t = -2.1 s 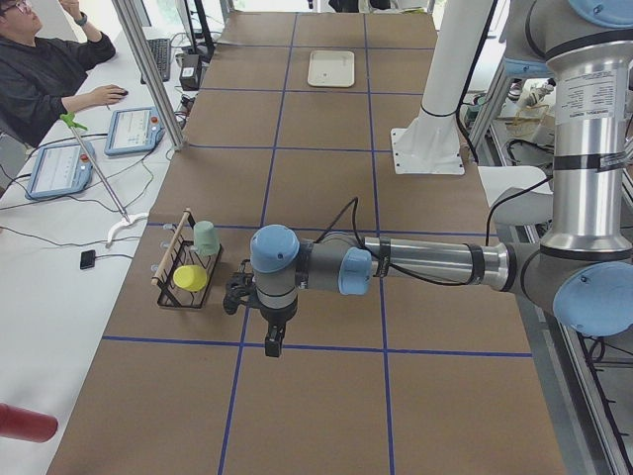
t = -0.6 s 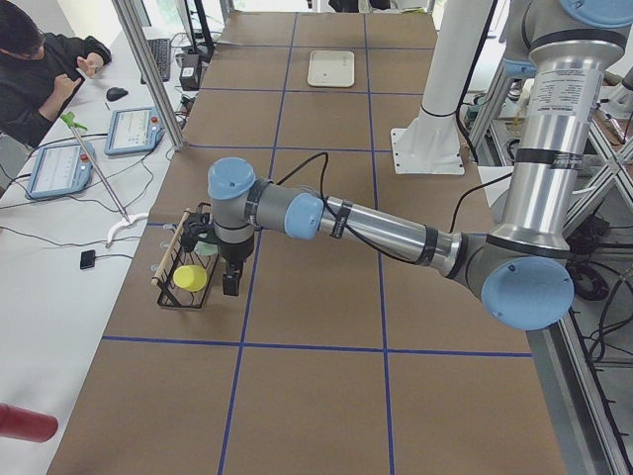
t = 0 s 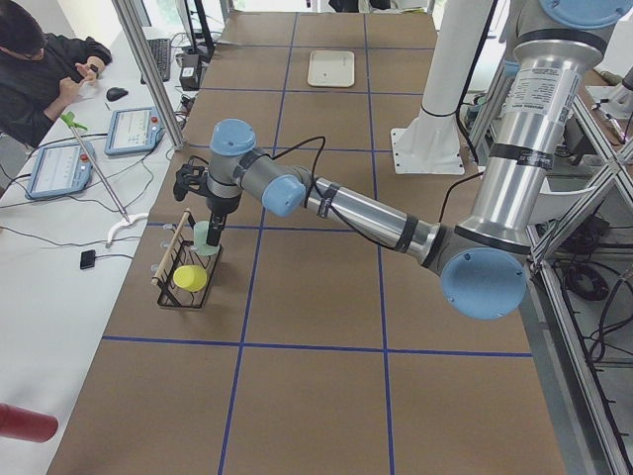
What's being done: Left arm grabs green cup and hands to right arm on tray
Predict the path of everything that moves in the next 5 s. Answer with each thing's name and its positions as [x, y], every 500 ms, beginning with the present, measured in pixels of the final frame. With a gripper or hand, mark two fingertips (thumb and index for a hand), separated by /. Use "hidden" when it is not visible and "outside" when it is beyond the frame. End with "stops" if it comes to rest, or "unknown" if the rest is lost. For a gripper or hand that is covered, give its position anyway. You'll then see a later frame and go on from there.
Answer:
hand on the right: [81, 68]/[76, 65] [80, 69]/[74, 66] [78, 70]/[71, 68] [77, 70]/[70, 69] [77, 70]/[70, 69] [78, 71]/[71, 69] [79, 71]/[73, 68] [80, 71]/[74, 68] [81, 71]/[75, 68] [82, 72]/[76, 70] [63, 28]/[58, 24]
robot's left gripper: [214, 244]/[222, 217] [210, 230]/[213, 206] [216, 226]/[217, 204] [222, 228]/[221, 208] [221, 235]/[220, 216] [214, 237]/[214, 219] [210, 236]/[213, 219] [206, 237]/[209, 220] [205, 240]/[208, 223] stops

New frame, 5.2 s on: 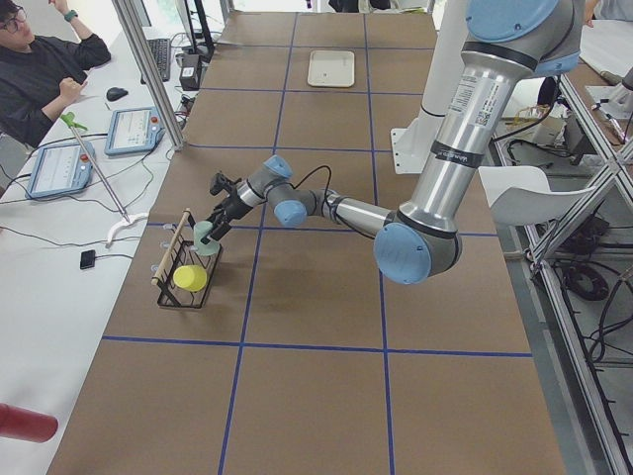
pale green cup: [206, 238] [205, 238] [201, 237] [194, 233] [194, 230] [197, 227] [197, 224] [195, 220] [197, 215] [198, 206] [195, 185]
hand on the right: [53, 5]/[48, 1] [47, 6]/[41, 1] [57, 29]/[54, 21] [77, 64]/[79, 54] [83, 74]/[86, 65] [82, 74]/[86, 65] [82, 74]/[84, 65] [80, 73]/[82, 65] [79, 73]/[78, 65] [77, 72]/[74, 65] [76, 73]/[70, 66]
robot's left gripper: [203, 242]/[206, 225] [202, 242]/[205, 227] [198, 241]/[200, 230] [189, 236]/[191, 224] [187, 232]/[190, 221] [193, 229]/[197, 217] [192, 227]/[196, 215] [187, 224]/[192, 212] [189, 221]/[194, 209] [191, 211]/[196, 199] [187, 194]/[192, 181]

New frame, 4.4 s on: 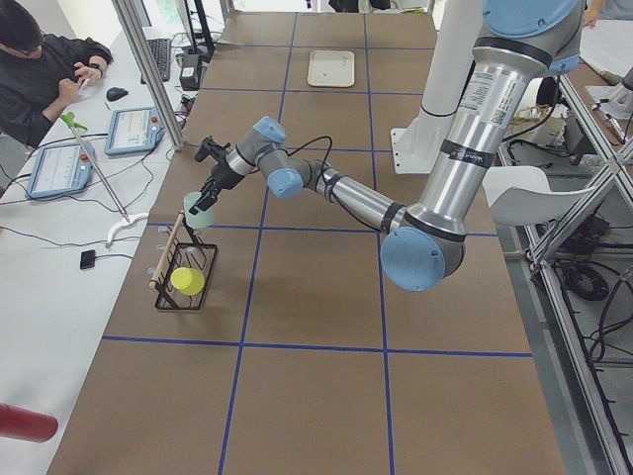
pale green cup: [199, 210] [196, 189] [194, 160] [199, 119] [220, 94] [238, 76] [250, 71] [261, 66] [261, 68] [261, 69] [270, 64]
hand on the right: [77, 72]/[75, 65] [76, 73]/[71, 66] [74, 74]/[67, 68] [72, 77]/[65, 73] [72, 78]/[66, 75] [73, 78]/[69, 74] [77, 76]/[76, 71] [80, 74]/[82, 68] [80, 73]/[79, 66] [79, 73]/[76, 65] [79, 73]/[74, 65]
robot's left gripper: [192, 212]/[197, 201] [187, 199]/[193, 186] [186, 164]/[189, 149] [194, 125]/[193, 106] [214, 100]/[208, 79] [246, 85]/[238, 66] [264, 76]/[255, 58] [266, 77]/[257, 59] [266, 79]/[256, 62] [266, 81]/[256, 63] [272, 76]/[262, 58]
robot's right gripper: [310, 10]/[308, 3] [310, 9]/[307, 2] [309, 9]/[305, 2] [307, 10]/[303, 3] [299, 8]/[297, 2] [290, 6]/[290, 5] [281, 2]/[282, 4] [267, 0]/[271, 4] [263, 5]/[268, 8] [268, 24]/[274, 30] [280, 30]/[286, 38]

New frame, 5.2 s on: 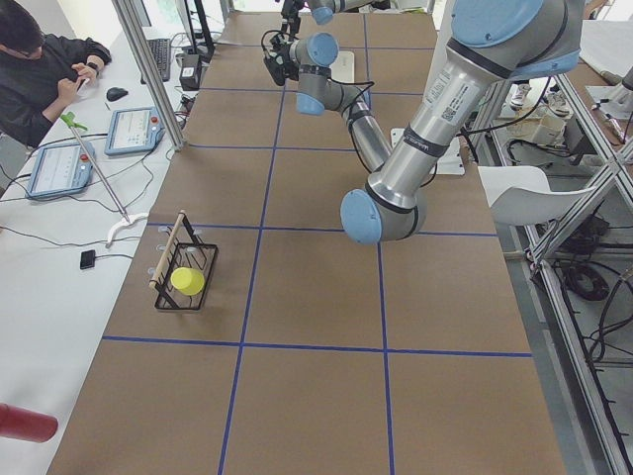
pale green cup: [277, 59] [289, 54] [292, 58] [294, 63] [296, 65] [296, 63] [296, 61] [297, 59] stops
robot's left gripper: [282, 69]/[273, 51] [296, 60]/[284, 44] [296, 65]/[282, 51] [299, 78]/[284, 66] [304, 77]/[288, 67] [303, 73]/[286, 65] [303, 72]/[286, 65] [304, 70]/[287, 63] [305, 68]/[287, 63] [309, 67]/[292, 61] [309, 67]/[293, 62]
robot's right gripper: [286, 33]/[292, 43] [296, 35]/[300, 49] [306, 44]/[309, 62] [305, 42]/[307, 61] [304, 43]/[304, 61] [305, 45]/[306, 64] [307, 49]/[308, 65] stops

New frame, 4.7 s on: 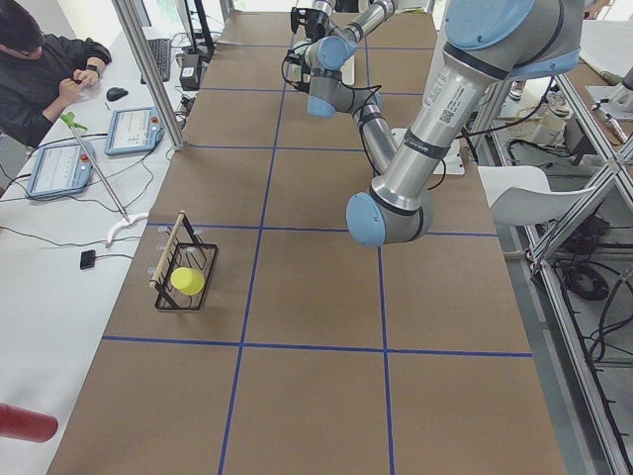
hand on the left: [76, 81]/[87, 81] [76, 81]/[87, 81] [76, 81]/[87, 81] [78, 83]/[88, 86] [81, 85]/[89, 91] stops
hand on the right: [79, 76]/[74, 75] [79, 76]/[74, 75] [79, 76]/[74, 75] [65, 57]/[58, 52] [48, 34]/[38, 23] [36, 18]/[25, 4] [39, 20]/[30, 8] [41, 21]/[34, 12] stops

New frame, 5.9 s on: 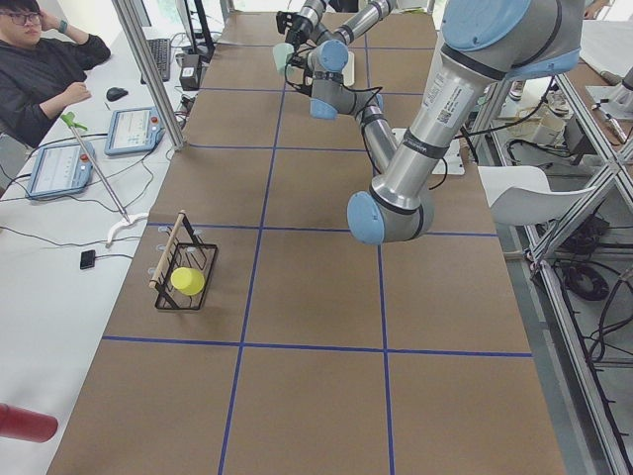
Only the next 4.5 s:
pale green cup: [284, 58] [277, 56] [271, 54] [277, 52] [293, 50] [309, 49] [315, 54] [321, 60] [325, 61] [329, 62]
robot's left gripper: [317, 72]/[293, 64] [313, 75]/[290, 64] [297, 87]/[277, 70] [279, 100]/[264, 78] [258, 110]/[245, 86] [246, 116]/[235, 92] [244, 118]/[233, 94] [243, 119]/[233, 95] stops
robot's right gripper: [284, 64]/[284, 65] [269, 59]/[269, 60] [265, 52]/[265, 52] [275, 49]/[275, 49] [292, 47]/[292, 47] [309, 43]/[309, 43] [316, 47]/[316, 47] [319, 52]/[319, 51] [322, 49]/[322, 48] [325, 53]/[324, 53]

